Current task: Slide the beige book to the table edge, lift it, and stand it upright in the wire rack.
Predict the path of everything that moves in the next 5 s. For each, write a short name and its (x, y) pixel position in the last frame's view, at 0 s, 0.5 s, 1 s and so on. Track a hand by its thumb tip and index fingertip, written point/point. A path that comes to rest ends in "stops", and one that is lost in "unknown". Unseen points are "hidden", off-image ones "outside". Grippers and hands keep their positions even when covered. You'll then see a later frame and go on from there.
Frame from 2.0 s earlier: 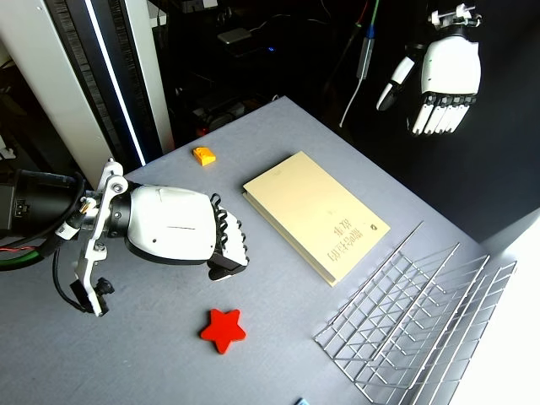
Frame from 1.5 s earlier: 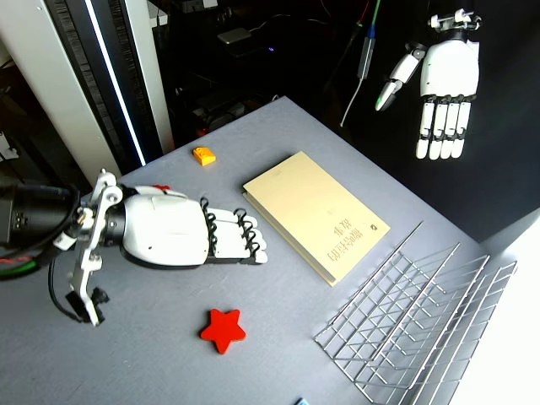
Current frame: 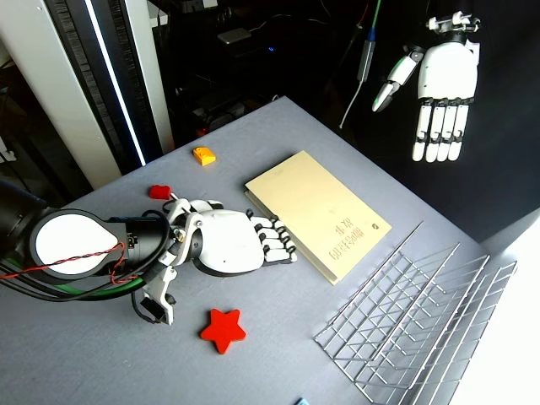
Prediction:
beige book: (318, 216) (321, 213) (335, 204) (343, 200) (351, 194) (360, 187) (368, 183) (375, 180) stops
left robot hand: (221, 207)/(283, 224) (233, 209)/(290, 227) (265, 208)/(304, 215) (276, 205)/(314, 210) (287, 199)/(324, 203) (298, 190)/(333, 195) (310, 186)/(343, 190) (320, 182)/(352, 186) (325, 177)/(355, 183) (310, 193)/(347, 198) (288, 186)/(335, 199)
right robot hand: (375, 110)/(417, 159) (370, 110)/(413, 161) (365, 108)/(413, 162) (374, 113)/(421, 163) (383, 121)/(431, 172) (379, 125)/(432, 172) (380, 126)/(434, 170) (371, 127)/(426, 171) (391, 132)/(441, 166) (390, 122)/(438, 154) (390, 124)/(434, 155)

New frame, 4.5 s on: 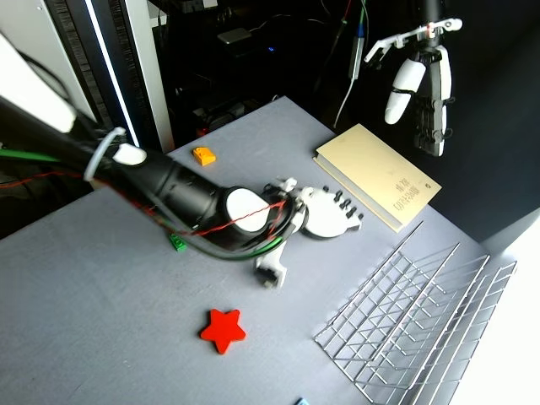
left robot hand: (310, 193)/(347, 198) (288, 186)/(335, 199) (266, 178)/(324, 199) (253, 173)/(317, 198) (252, 170)/(316, 195) (251, 168)/(315, 192) (243, 160)/(307, 182) (236, 151)/(299, 174) (231, 126)/(295, 146) (234, 131)/(299, 155) (233, 128)/(299, 151)
right robot hand: (390, 122)/(438, 154) (390, 124)/(434, 155) (390, 126)/(431, 156) (392, 130)/(431, 159) (398, 137)/(437, 164) (404, 144)/(444, 170) (402, 150)/(442, 174) (401, 152)/(441, 178) (404, 151)/(445, 179) (419, 158)/(460, 186) (424, 160)/(466, 183)

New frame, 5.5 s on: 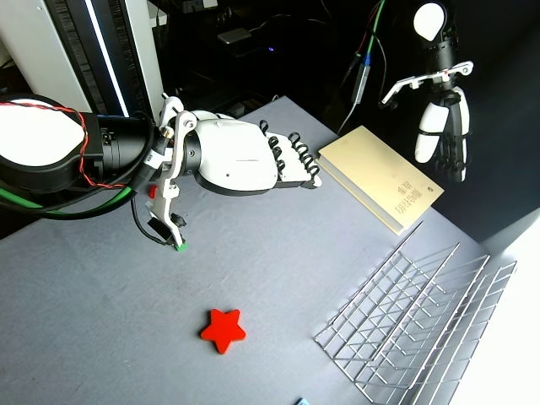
beige book: (380, 180) (380, 180) (380, 180) (380, 180) (376, 179) (375, 178) (380, 177) (388, 172) (403, 167) (416, 164) (455, 172)
left robot hand: (237, 124)/(304, 145) (235, 123)/(302, 145) (235, 123)/(301, 144) (235, 123)/(301, 144) (236, 124)/(303, 144) (237, 125)/(304, 145) (236, 126)/(302, 146) (235, 127)/(303, 146) (234, 128)/(300, 150) (234, 129)/(300, 151) (231, 132)/(296, 154)
right robot hand: (421, 161)/(461, 180) (417, 166)/(450, 182) (414, 173)/(442, 188) (412, 180)/(439, 194) (410, 183)/(434, 193) (412, 183)/(433, 191) (418, 182)/(439, 191) (428, 175)/(450, 189) (440, 161)/(466, 180) (451, 148)/(481, 170) (495, 131)/(522, 156)

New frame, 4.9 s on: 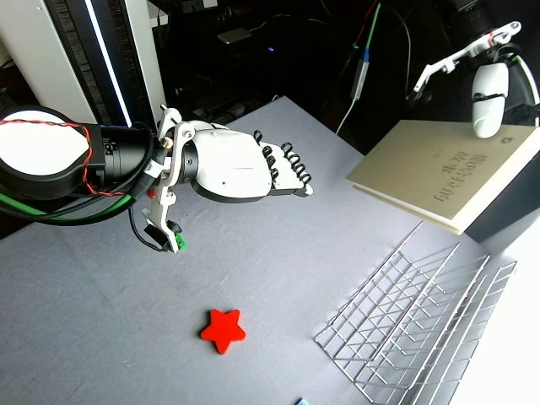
beige book: (448, 174) (481, 165) (501, 165) (506, 172) (504, 181) (500, 191) (498, 198) (497, 203) (493, 210) (491, 215) (508, 208)
left robot hand: (230, 132)/(296, 154) (231, 132)/(297, 154) (231, 132)/(297, 153) (224, 134)/(291, 157) (218, 137)/(287, 162) (215, 141)/(283, 167) stops
right robot hand: (484, 136)/(517, 158) (537, 114)/(538, 147) (538, 105)/(538, 141) (538, 108)/(538, 145) (538, 116)/(538, 154) (538, 126)/(538, 164) (538, 132)/(538, 170) (538, 136)/(538, 174) (538, 143)/(538, 179) (538, 145)/(538, 181) (538, 135)/(538, 173)

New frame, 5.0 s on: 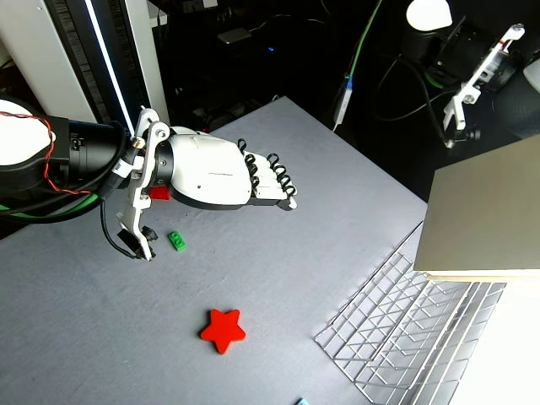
beige book: (508, 208) (519, 205) (513, 214) (489, 229) (485, 235) (480, 244) (473, 255) (466, 274) (462, 296) (457, 314) (456, 326)
right robot hand: (538, 135)/(538, 173) (538, 121)/(538, 161) (538, 125)/(538, 165) (538, 144)/(538, 178) (528, 151)/(538, 185) (518, 159)/(538, 191) (494, 175)/(527, 202) (481, 193)/(519, 216) (469, 212)/(509, 231) (463, 230)/(504, 245) (471, 244)/(510, 256)

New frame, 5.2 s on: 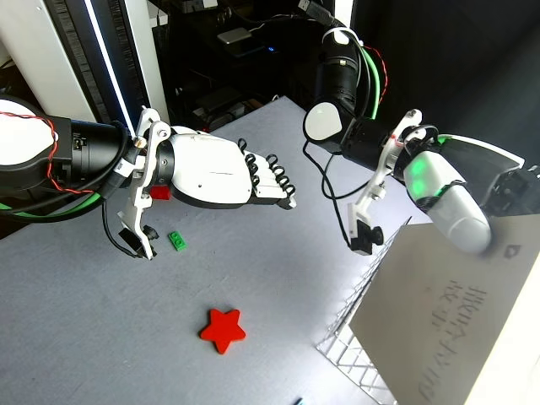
beige book: (457, 330) (456, 332) (466, 332) (471, 334) (481, 318) (489, 304) (490, 303) (486, 304) (489, 300) (478, 322) (471, 340)
left robot hand: (215, 139)/(282, 166) (215, 138)/(282, 164) (215, 136)/(282, 161) (216, 134)/(282, 160) (216, 134)/(282, 159) (217, 132)/(283, 157) (218, 130)/(285, 154) (220, 128)/(286, 152) (220, 127)/(286, 152) (222, 125)/(287, 149) (224, 123)/(288, 148)
right robot hand: (477, 248)/(515, 259) (478, 251)/(516, 262) (497, 257)/(532, 264) (507, 261)/(538, 265) (515, 245)/(538, 250) (523, 227)/(538, 237) (533, 225)/(538, 236) (525, 225)/(538, 235) (527, 219)/(538, 231) (518, 249)/(538, 256) (499, 273)/(532, 280)

